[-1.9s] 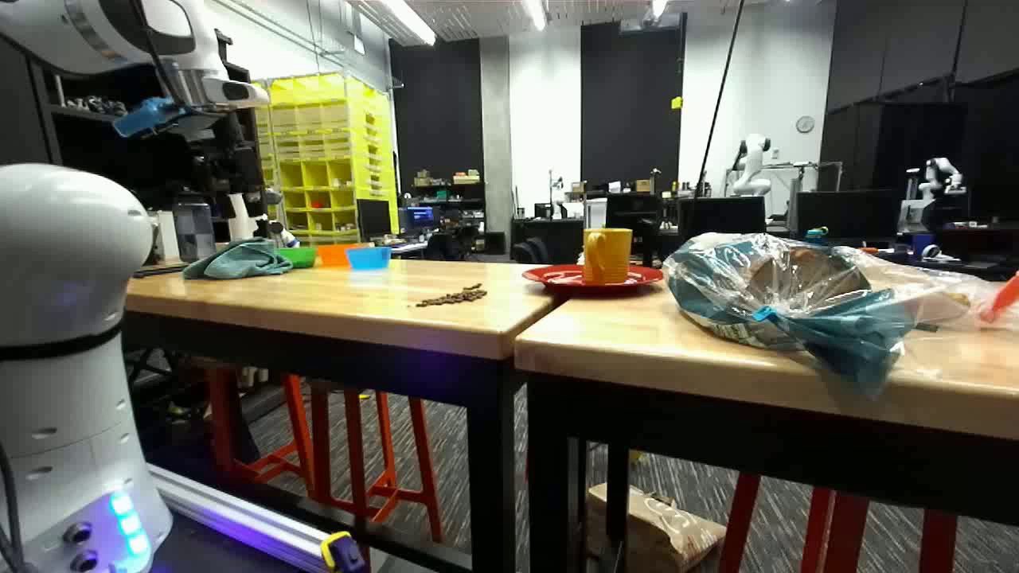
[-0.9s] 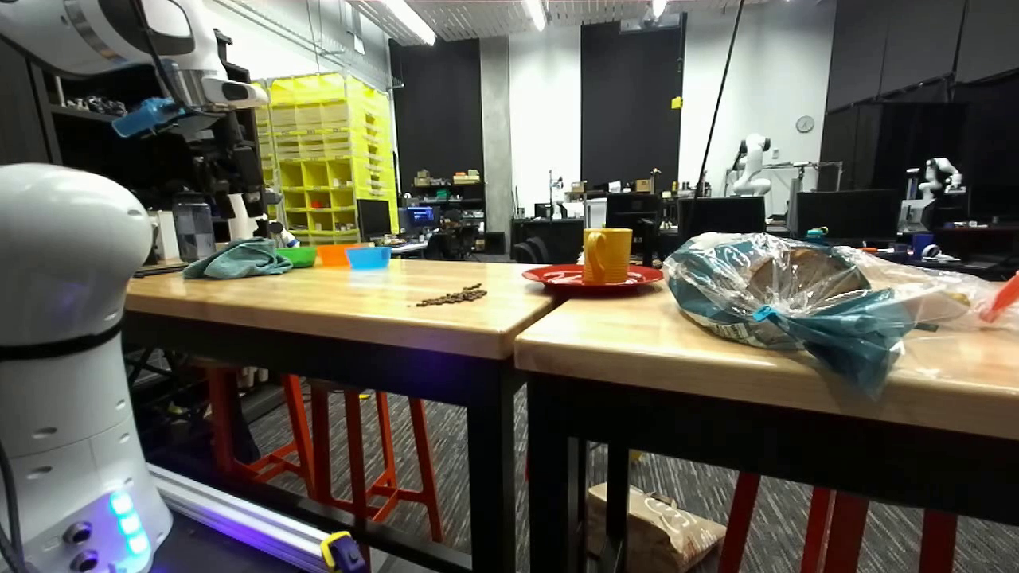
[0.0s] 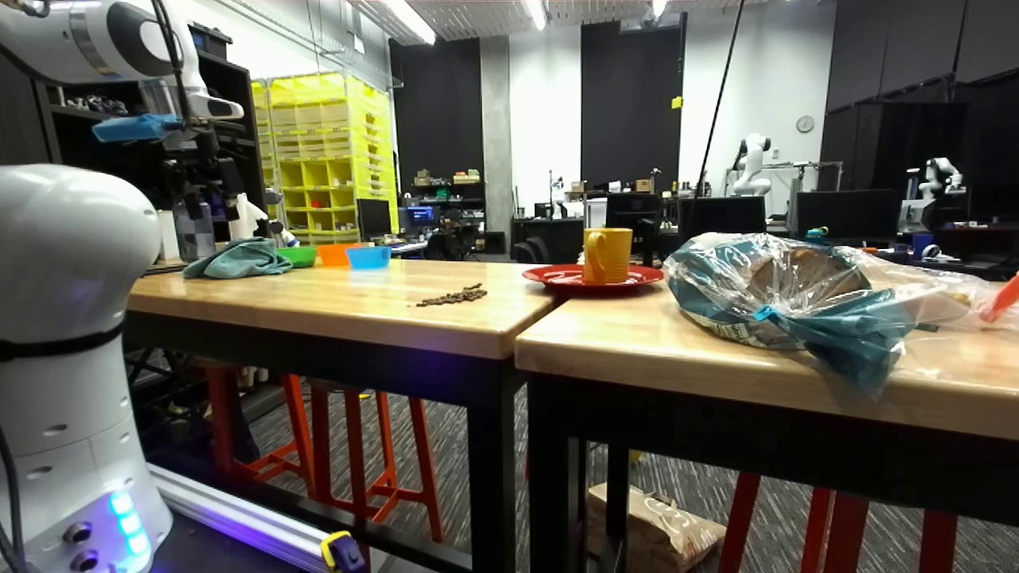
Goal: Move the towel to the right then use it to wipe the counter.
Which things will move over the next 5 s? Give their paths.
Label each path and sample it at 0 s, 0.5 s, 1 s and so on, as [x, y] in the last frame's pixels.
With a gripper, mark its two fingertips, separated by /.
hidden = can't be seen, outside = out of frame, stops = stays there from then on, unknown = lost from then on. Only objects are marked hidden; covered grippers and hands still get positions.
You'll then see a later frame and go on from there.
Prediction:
teal towel: [239, 261] [239, 261] [239, 261] [239, 261] [239, 261] [242, 264] [244, 255] [276, 241] [309, 227] [352, 215] [396, 205]
black robot gripper: [193, 221]/[228, 218] [188, 229]/[232, 227] [193, 240]/[240, 239] [209, 245]/[257, 243] [213, 258]/[261, 256] [230, 256]/[248, 256] [239, 234]/[248, 232] [265, 215]/[274, 214] [291, 197]/[299, 195] [331, 181]/[338, 179] [373, 171]/[380, 167]

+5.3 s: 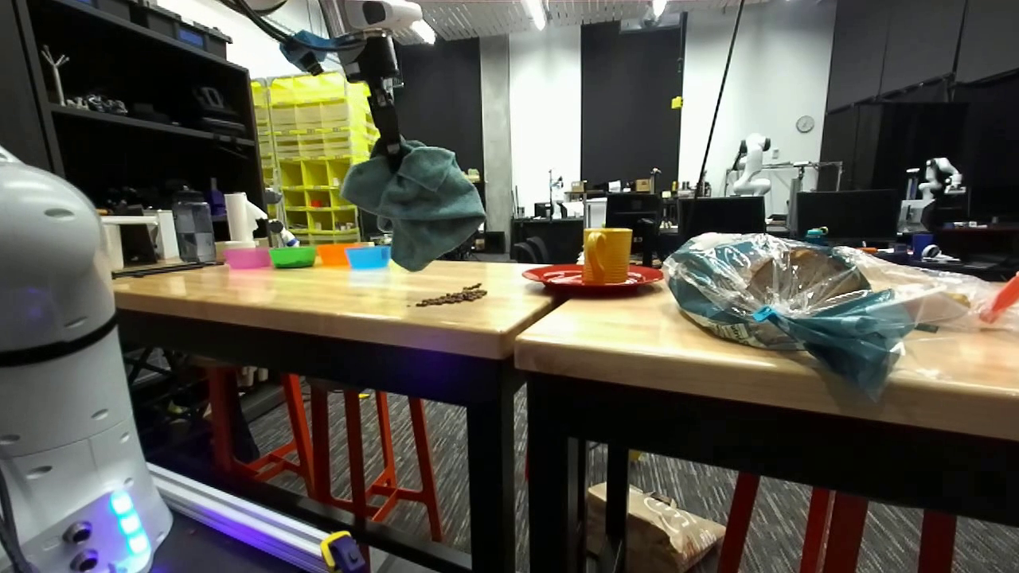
teal towel: [416, 201] [432, 207] [449, 213] [465, 224] [481, 236] [491, 262] [498, 281] stops
black robot gripper: [393, 167]/[400, 162] [408, 166]/[415, 162] [422, 166]/[430, 162] [438, 173]/[446, 170] [454, 184]/[462, 181] [467, 213]/[477, 210] [469, 215]/[495, 209] [452, 202]/[479, 198] [428, 185]/[451, 185] [423, 191]/[447, 190] [423, 193]/[447, 191]

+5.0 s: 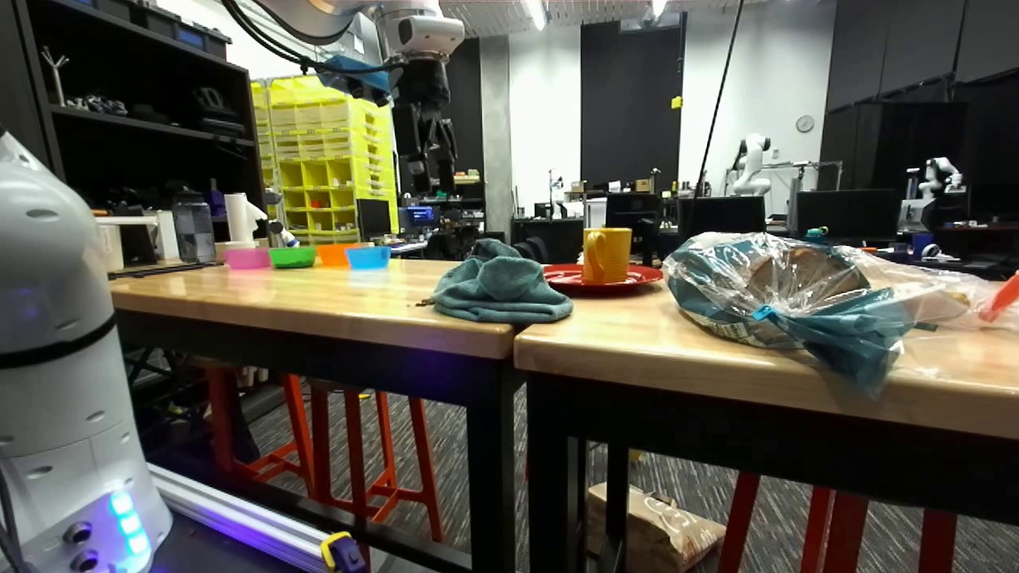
teal towel: [500, 286] [500, 286] [500, 286] [500, 288] [501, 291] [502, 294] [502, 294] [503, 294] [489, 294] [460, 293] [433, 292]
black robot gripper: [423, 193]/[447, 191] [440, 210]/[462, 208] [457, 228]/[477, 224] [469, 248]/[490, 243] [478, 269]/[502, 262] [487, 290]/[513, 282] [489, 291]/[509, 285] [492, 290]/[504, 286] [477, 290]/[487, 286] [446, 288]/[456, 285] [417, 287]/[427, 284]

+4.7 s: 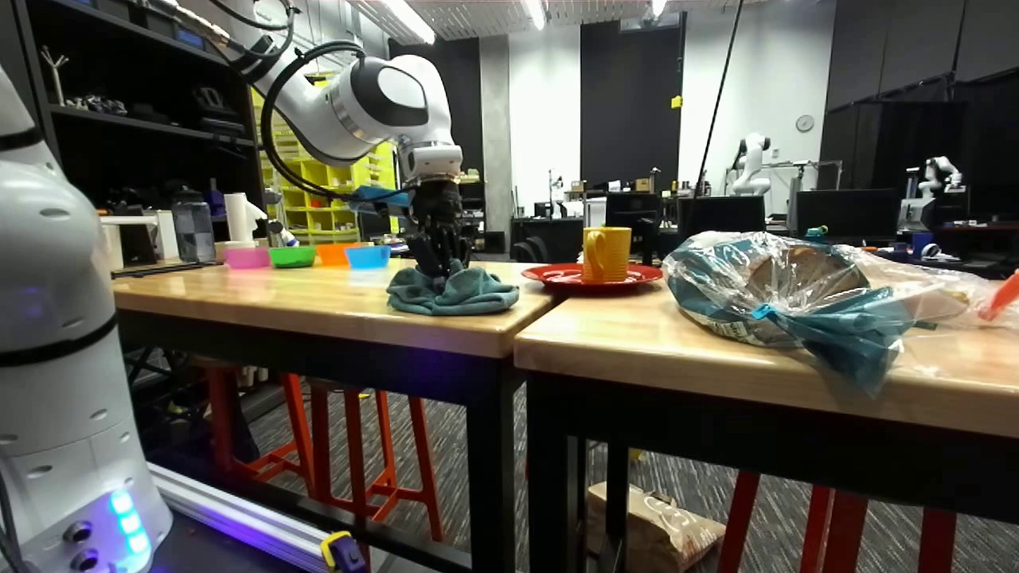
teal towel: [452, 293] [423, 291] [396, 290] [361, 289] [320, 287] [277, 285] [232, 282] [211, 279] [201, 279] [190, 277] [180, 276]
black robot gripper: [438, 288]/[447, 285] [407, 286]/[417, 283] [377, 286]/[387, 283] [345, 284]/[355, 282] [306, 283]/[315, 281] [263, 282]/[273, 280] [220, 279]/[229, 277] [200, 277]/[209, 275] [189, 275]/[199, 274] [179, 274]/[189, 272] [169, 272]/[179, 270]

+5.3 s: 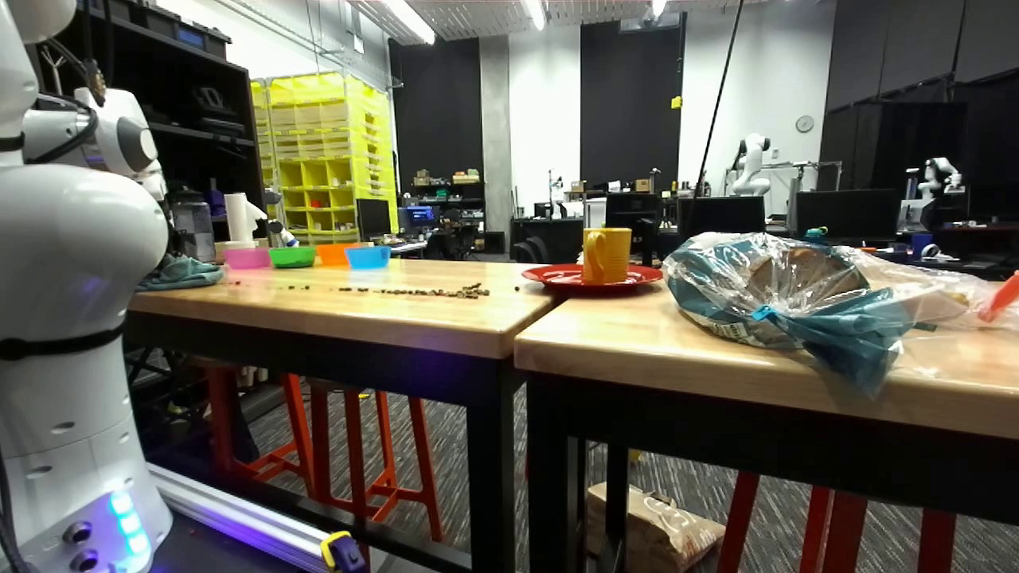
teal towel: [174, 275] [168, 274] [166, 274] [161, 276] [155, 278] [151, 285] [148, 329] [146, 353] hidden hidden hidden
black robot gripper: [162, 271]/[172, 269] [155, 269]/[165, 267] [151, 269]/[161, 268] [146, 271]/[155, 270] [141, 274]/[151, 273] [134, 277]/[149, 275] [109, 277]/[142, 274] [92, 273]/[135, 270] [82, 265]/[127, 262] [68, 258]/[113, 254] [54, 250]/[99, 247]

